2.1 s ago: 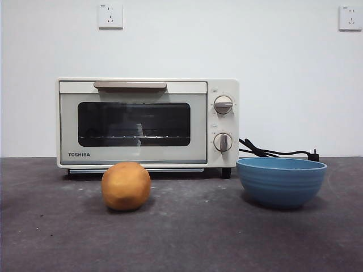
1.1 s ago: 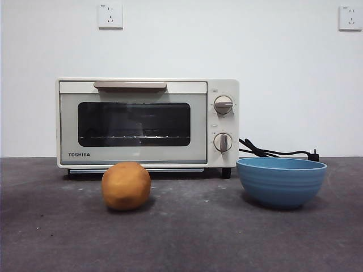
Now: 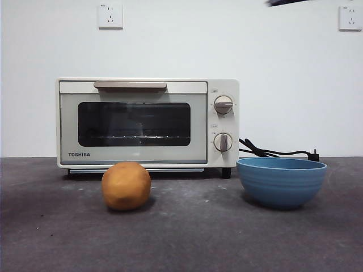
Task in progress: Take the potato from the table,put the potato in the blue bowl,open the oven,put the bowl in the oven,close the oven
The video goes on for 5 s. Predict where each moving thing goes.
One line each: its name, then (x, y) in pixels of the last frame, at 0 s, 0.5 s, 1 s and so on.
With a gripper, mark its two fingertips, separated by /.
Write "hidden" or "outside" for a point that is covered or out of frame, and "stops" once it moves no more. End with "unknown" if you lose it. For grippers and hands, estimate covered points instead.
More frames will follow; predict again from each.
orange-brown potato: (126, 186) (126, 186) (126, 186) (126, 186) (137, 156) (194, 124) (277, 144) (281, 165) (283, 177) (278, 180) (278, 180)
right gripper: (247, 0)/(267, 5) (142, 19)/(195, 71) (111, 112)/(169, 136) (98, 171)/(157, 184) (111, 163)/(161, 170) (171, 132)/(217, 135) (257, 152)/(301, 147) (261, 172)/(305, 170) (259, 165)/(307, 167) (266, 96)/(315, 105) (283, 58)/(333, 71)

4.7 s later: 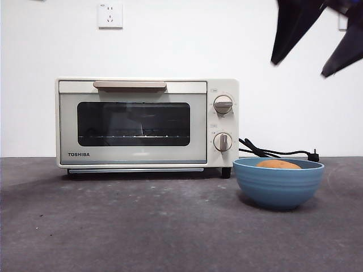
orange-brown potato: (278, 180) (278, 180) (278, 180) (278, 180) (278, 180) (278, 180) (278, 180) (278, 180) (278, 180) (272, 163) (228, 119)
blue bowl: (278, 182) (278, 182) (278, 182) (278, 182) (278, 182) (278, 182) (278, 182) (278, 182) (278, 182) (271, 165) (227, 121)
cream oven door with glass window: (133, 122) (133, 122) (133, 122) (133, 122) (130, 122) (125, 147) (120, 171) stops
left gripper: outside (107, 48)/(108, 46) (112, 73)/(114, 71) (115, 81)/(117, 79) (115, 88)/(118, 85) (106, 87)/(109, 84) (92, 58)/(96, 55) outside outside outside outside
right gripper: (275, 64)/(324, 76) (289, 55)/(338, 68) (292, 52)/(341, 66) (291, 51)/(341, 66) (292, 52)/(343, 66) (310, 75)/(353, 86) (322, 109)/(362, 115) (310, 154)/(339, 158) (312, 174)/(324, 176) (308, 159)/(314, 159) (261, 118)/(266, 119)

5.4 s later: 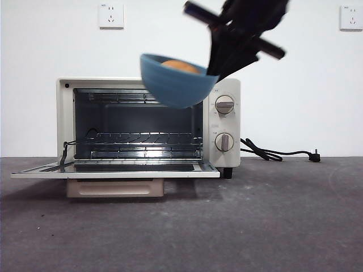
orange-brown potato: (179, 78) (162, 108) (170, 119) (168, 123) (168, 123) (168, 123) (168, 123) (168, 123) hidden hidden hidden
blue bowl: (178, 80) (163, 108) (171, 119) (168, 125) (168, 125) (168, 125) (168, 125) (168, 125) (168, 118) stops
cream oven door with glass window: (120, 171) (120, 171) (120, 171) (120, 171) (120, 171) (120, 171) (120, 171) (120, 170) (126, 130) (132, 122) (133, 122)
left gripper: outside outside outside outside (14, 39)/(18, 36) (9, 103)/(12, 100) (15, 163)/(18, 160) (32, 192)/(34, 189) (51, 132)/(53, 129) (57, 103)/(59, 100) (55, 75)/(57, 72)
right gripper: (209, 82)/(213, 83) (190, 110)/(194, 111) (196, 121)/(200, 121) (188, 115)/(201, 120) (212, 62)/(228, 69) outside outside outside outside outside outside

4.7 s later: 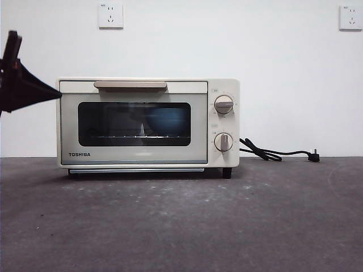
left gripper: (60, 97)/(62, 94) (52, 62)/(54, 60) outside outside outside outside outside outside outside outside outside

